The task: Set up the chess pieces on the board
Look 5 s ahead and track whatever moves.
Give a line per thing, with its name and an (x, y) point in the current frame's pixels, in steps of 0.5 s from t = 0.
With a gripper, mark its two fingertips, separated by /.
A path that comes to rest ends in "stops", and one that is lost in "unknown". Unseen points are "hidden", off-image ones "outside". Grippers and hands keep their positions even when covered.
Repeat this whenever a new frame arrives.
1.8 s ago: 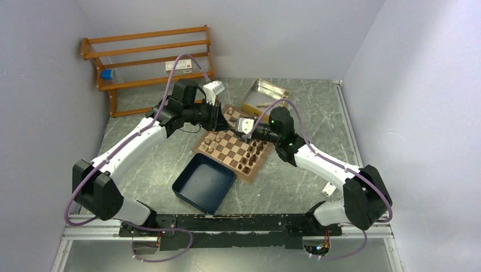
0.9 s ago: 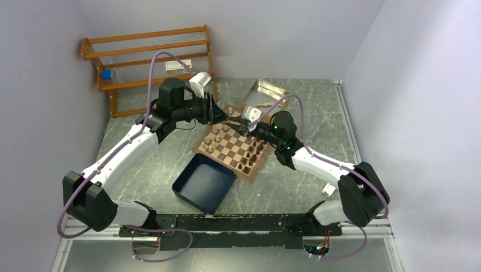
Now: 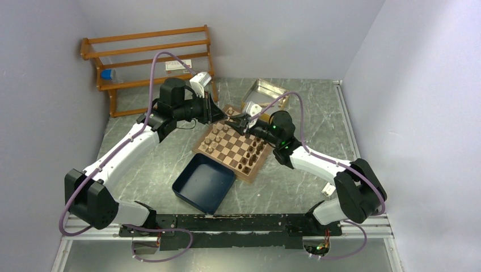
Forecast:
robot's left gripper: (226, 116)/(227, 116) (220, 113)/(221, 113) (212, 117)/(214, 118) (214, 123)/(216, 124) (212, 131)/(214, 131) stops
robot's right gripper: (225, 120)/(227, 118) (226, 133)/(236, 118) (243, 123)/(262, 118) (252, 121)/(272, 121) stops

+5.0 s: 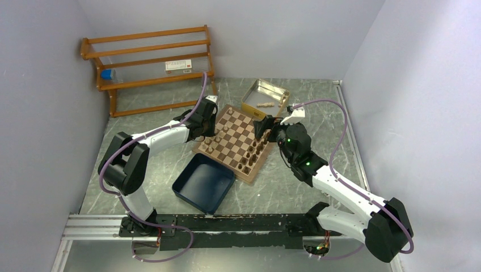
robot's left gripper: (210, 130)/(213, 131) (210, 131)/(213, 131) (208, 124)/(214, 125) (201, 110)/(216, 114) (191, 127)/(211, 135) (188, 125)/(208, 134) (187, 125)/(207, 133) (185, 125)/(206, 133) stops
robot's right gripper: (255, 121)/(275, 121) (255, 121)/(275, 121) (252, 123)/(272, 123) (251, 113)/(268, 113) (268, 96)/(275, 94) (263, 104)/(270, 98) (263, 106)/(268, 100) (263, 103)/(264, 101) (261, 104)/(265, 100) (265, 105)/(267, 103) (267, 106)/(269, 104)

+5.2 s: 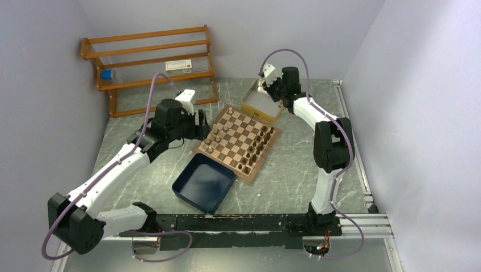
tall light wooden chess piece: (264, 91) (256, 95) (248, 100) (242, 104) (242, 103) (241, 103) (233, 99) hidden hidden hidden hidden
robot's left gripper: (194, 125)/(210, 128) (220, 95)/(233, 96) (232, 95)/(243, 95) (233, 95)/(241, 95) (235, 96)/(241, 96) (237, 96)/(239, 96) (232, 93)/(234, 94) (222, 97)/(224, 98) (219, 114)/(222, 115) stops
robot's right gripper: (268, 92)/(270, 90) (259, 98)/(262, 96) (242, 107)/(244, 104) (241, 107)/(243, 104) (241, 106)/(243, 104) (242, 106)/(244, 103) (245, 112)/(248, 110) (255, 117)/(258, 116) stops

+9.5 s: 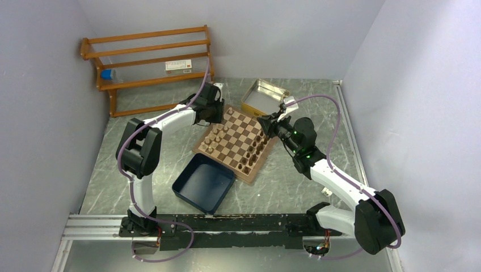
light wooden chess piece: hidden hidden (252, 109) (251, 106) (251, 105) (250, 105) (250, 110) (250, 114) (245, 125) (240, 136) (238, 135)
robot's left gripper: (218, 120)/(224, 120) (217, 116)/(224, 117) (223, 99)/(230, 100) (244, 107)/(251, 113) (248, 108)/(254, 113) (249, 103)/(255, 109) (250, 109)/(251, 110) (250, 119)/(251, 120) (240, 127)/(241, 127) (237, 134)/(238, 135) (236, 135)/(237, 136)
robot's right gripper: (258, 117)/(261, 116) (258, 117)/(261, 116) (254, 109)/(256, 109) (253, 99)/(254, 100) (253, 98)/(253, 99) (253, 98)/(253, 99) (253, 103)/(254, 104) (253, 115)/(256, 116) (244, 132)/(252, 123) (238, 141)/(243, 128) (238, 137)/(239, 132)

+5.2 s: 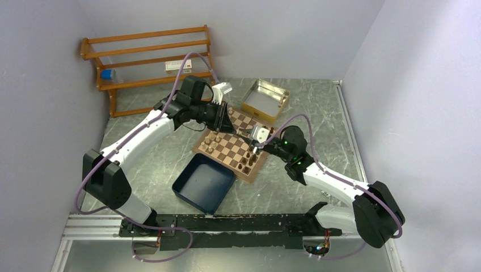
light wooden chess piece: (237, 132) (235, 129) (232, 107) hidden (230, 112) stops
robot's left gripper: (235, 131)/(236, 131) (233, 127)/(234, 127) (232, 101)/(233, 102) (230, 107)/(232, 107) (228, 110)/(229, 110) (227, 114)/(229, 115) (227, 114)/(228, 114) (225, 113)/(230, 115) (224, 110)/(232, 112) (209, 88)/(223, 92) (188, 123)/(208, 131)
robot's right gripper: (237, 134)/(238, 130) (234, 131)/(236, 128) (231, 143)/(245, 130) (247, 134)/(265, 128) (252, 133)/(271, 128) (252, 132)/(272, 128) (253, 132)/(272, 128) (252, 133)/(272, 128) (253, 133)/(273, 130) (250, 118)/(270, 118) (259, 96)/(276, 96)

